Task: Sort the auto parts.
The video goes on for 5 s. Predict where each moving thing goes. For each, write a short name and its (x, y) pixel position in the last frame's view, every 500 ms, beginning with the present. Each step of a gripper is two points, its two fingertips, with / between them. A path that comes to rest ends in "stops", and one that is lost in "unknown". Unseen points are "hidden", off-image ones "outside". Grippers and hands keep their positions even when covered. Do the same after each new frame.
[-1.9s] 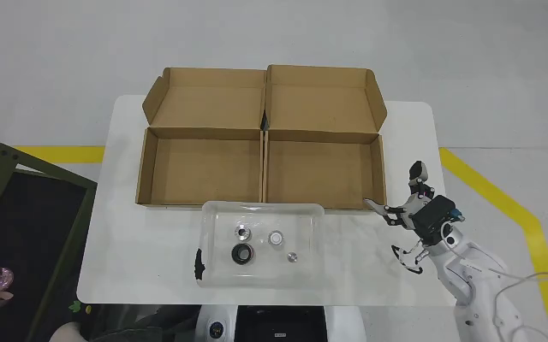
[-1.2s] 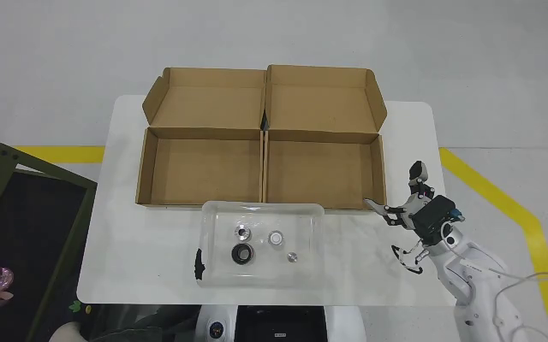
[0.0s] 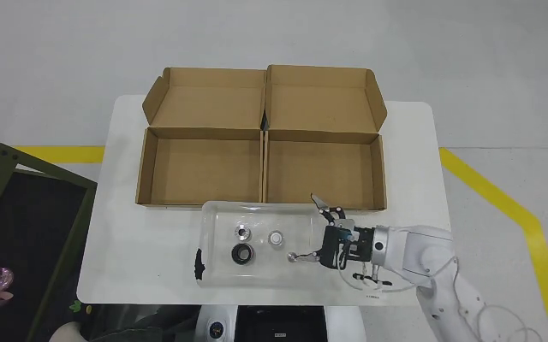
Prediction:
small white plastic bottle: (276, 239) (276, 239) (276, 239) (276, 239) (273, 241) (281, 222) (297, 190) (307, 161) (293, 157) (284, 158) (284, 158)
robot's right gripper: (296, 260)/(309, 197) (279, 269)/(284, 208) (274, 275)/(275, 215) (268, 251)/(269, 226) (264, 250)/(264, 233) (261, 238)/(262, 219) (300, 188)/(306, 169) (297, 166)/(304, 150) (284, 159)/(291, 145) (274, 162)/(280, 149) (270, 167)/(286, 137)

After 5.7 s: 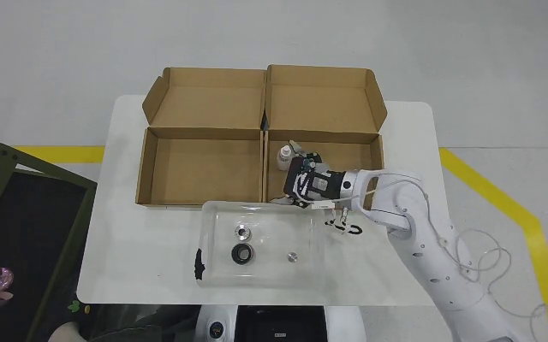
small silver metal nut: (292, 256) (292, 256) hidden (292, 256) (292, 256) (292, 256) (290, 256) (284, 251) (281, 235) (286, 213) (291, 190)
robot's right gripper: (272, 203)/(289, 145) (270, 249)/(279, 186) (279, 269)/(284, 207) (289, 276)/(290, 218) (294, 276)/(292, 220) (291, 271)/(288, 231) (286, 258)/(285, 247) (278, 254)/(277, 245) (269, 242)/(268, 232) (268, 219)/(268, 209) (278, 191)/(279, 181)

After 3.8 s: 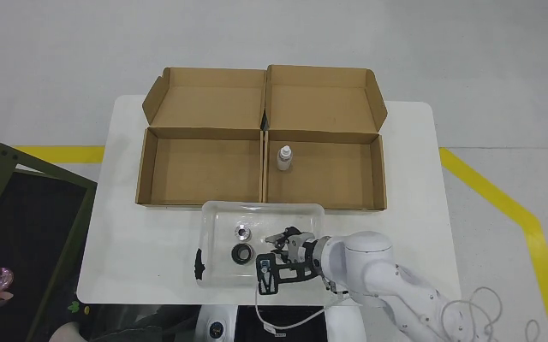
small silver metal nut: (279, 245) (284, 222) (289, 199) (295, 176) hidden hidden hidden hidden (306, 169) stops
robot's right gripper: (272, 248)/(271, 238) (268, 228)/(268, 218) (272, 201)/(273, 191) (287, 181)/(289, 172) (297, 171)/(298, 163) (301, 171)/(303, 164) (297, 180)/(303, 156) (299, 182)/(308, 150) (280, 217)/(284, 183) (263, 245)/(261, 213) (256, 249)/(251, 212)

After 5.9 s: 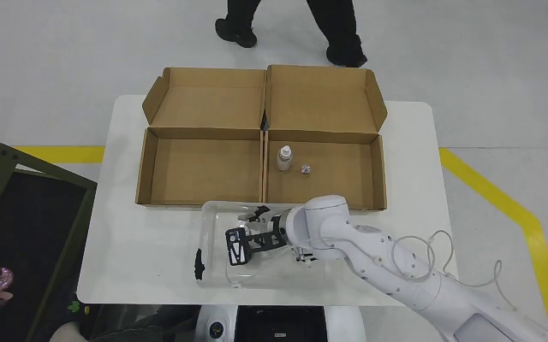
silver metal bushing: (243, 233) (242, 232) (241, 231) (237, 230) (234, 229) (231, 221) (229, 207) (229, 188) (230, 172) hidden hidden
robot's right gripper: (249, 242)/(244, 213) (246, 245)/(241, 218) (243, 245)/(239, 219) (238, 241)/(235, 226) (232, 238)/(230, 222) (230, 228)/(229, 212) (228, 216)/(228, 198) (227, 194)/(228, 176) (225, 176)/(228, 160) (226, 165)/(230, 150) (228, 160)/(232, 147)

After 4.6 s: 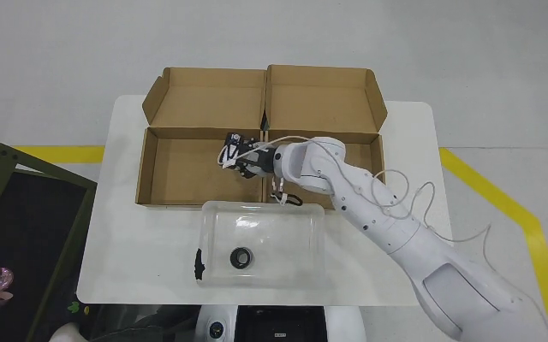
robot's right gripper: (227, 162)/(231, 148) (229, 160)/(233, 147) (233, 159)/(237, 146) (232, 166)/(239, 144) (216, 167)/(221, 140) (215, 196)/(218, 165) (226, 230)/(227, 197) (235, 251)/(235, 218) (240, 271)/(237, 231) stops

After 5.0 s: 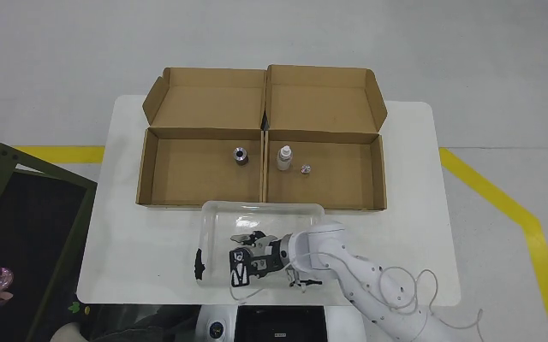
black ring bearing: (241, 257) (236, 256) (231, 254) (228, 247) (224, 236) (222, 216) (224, 192) (221, 177) (225, 177) stops
robot's right gripper: (239, 275)/(236, 234) (233, 272)/(231, 238) (229, 266)/(227, 243) (226, 260)/(224, 235) (222, 249)/(221, 222) (218, 230)/(218, 202) (220, 205)/(222, 178) (216, 190)/(220, 164) (221, 180)/(226, 157) (227, 185)/(230, 165) (228, 188)/(231, 168)

